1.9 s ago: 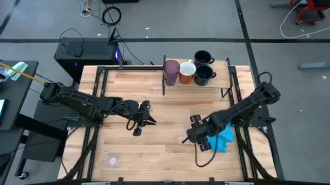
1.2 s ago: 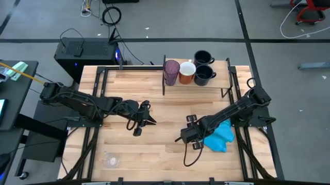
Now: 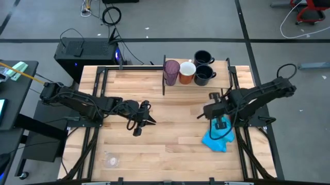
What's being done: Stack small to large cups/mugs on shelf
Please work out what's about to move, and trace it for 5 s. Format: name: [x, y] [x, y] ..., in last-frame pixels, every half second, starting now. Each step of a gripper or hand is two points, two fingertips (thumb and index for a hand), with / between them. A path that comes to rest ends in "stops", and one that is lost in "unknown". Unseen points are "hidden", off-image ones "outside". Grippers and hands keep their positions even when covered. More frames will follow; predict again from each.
small clear cup: [209, 107] hidden [218, 71] hidden hidden [220, 63] [220, 63] [220, 64] stops
robot's right gripper: [210, 114]/[210, 114] [216, 95]/[216, 95] [218, 78]/[218, 78] [223, 65]/[223, 65] [223, 65]/[223, 65] [220, 65]/[220, 65] [219, 66]/[219, 66] [219, 69]/[219, 69] [219, 69]/[219, 67] [221, 68]/[222, 64] [223, 66]/[225, 61]

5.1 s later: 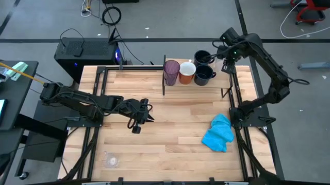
robot's left gripper: [154, 120]/[154, 121] [154, 120]/[154, 121] [152, 118]/[152, 119] [137, 125]/[137, 126] [122, 144]/[122, 146] [111, 150]/[111, 151] [113, 150]/[113, 156] [111, 152]/[111, 158] [113, 154]/[112, 155] [130, 143]/[130, 143] [150, 134]/[149, 134]
robot's right gripper: [226, 64]/[228, 59] [226, 65]/[228, 61] [220, 66]/[222, 63] [203, 76]/[203, 73] [191, 94]/[191, 92] [181, 102]/[181, 101] [180, 102]/[180, 101] [180, 103]/[180, 102] [180, 103]/[180, 102] [180, 104]/[180, 103] [183, 111]/[183, 110]

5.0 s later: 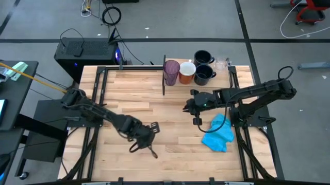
clear mug with handle: hidden hidden hidden hidden hidden [147, 131] [163, 131] [172, 131] [172, 131] [172, 131] hidden
robot's left gripper: [150, 134]/[149, 134] [152, 131]/[152, 131] [155, 131]/[151, 131] [153, 125]/[149, 128] [136, 126]/[135, 129] [144, 130]/[143, 134] [155, 128]/[155, 132] [164, 125]/[164, 128] [163, 124]/[163, 128] [161, 123]/[161, 125] [160, 123]/[160, 125]
robot's right gripper: [183, 111]/[183, 110] [183, 113]/[183, 111] [182, 113]/[182, 111] [181, 113]/[181, 110] [179, 112]/[179, 110] [179, 112]/[179, 109] [179, 113]/[179, 111] [175, 124]/[175, 120] [173, 135]/[172, 129] [171, 137]/[170, 131] [172, 138]/[171, 131]

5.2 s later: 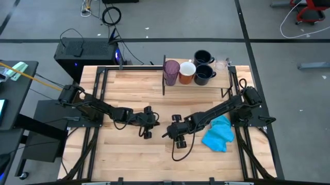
robot's right gripper: [172, 138]/[171, 131] [173, 135]/[173, 134] [189, 129]/[189, 128] [207, 116]/[207, 116] [217, 100]/[217, 100] [219, 92]/[219, 92] [220, 87]/[220, 87] [218, 86]/[218, 86] [217, 87]/[217, 87] [219, 87]/[219, 85] [221, 87]/[221, 81]

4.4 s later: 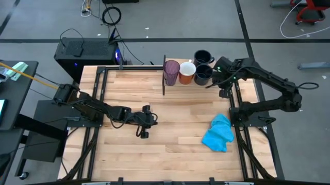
robot's left gripper: [158, 123]/[157, 124] [157, 123]/[157, 124] [157, 123]/[157, 124] [156, 123]/[156, 124] [156, 123]/[156, 124] [155, 120]/[155, 120] [153, 117]/[153, 117] [152, 115]/[152, 115] [145, 103]/[145, 104] [140, 103]/[140, 103] [132, 102]/[132, 102]
robot's right gripper: [218, 87]/[219, 85] [220, 87]/[221, 82] [221, 84]/[222, 76] [221, 81]/[223, 73] [223, 83]/[225, 75] [217, 82]/[219, 74] [214, 90]/[214, 84] [212, 100]/[211, 94] [215, 100]/[214, 94] [212, 98]/[211, 93] [208, 101]/[207, 96]

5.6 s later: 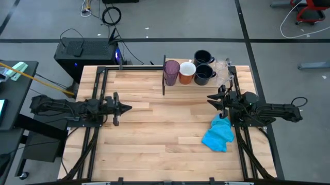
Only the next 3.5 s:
human hand: outside outside outside outside outside [1, 175]/[6, 170] [0, 160]/[6, 156] [0, 160]/[7, 157]

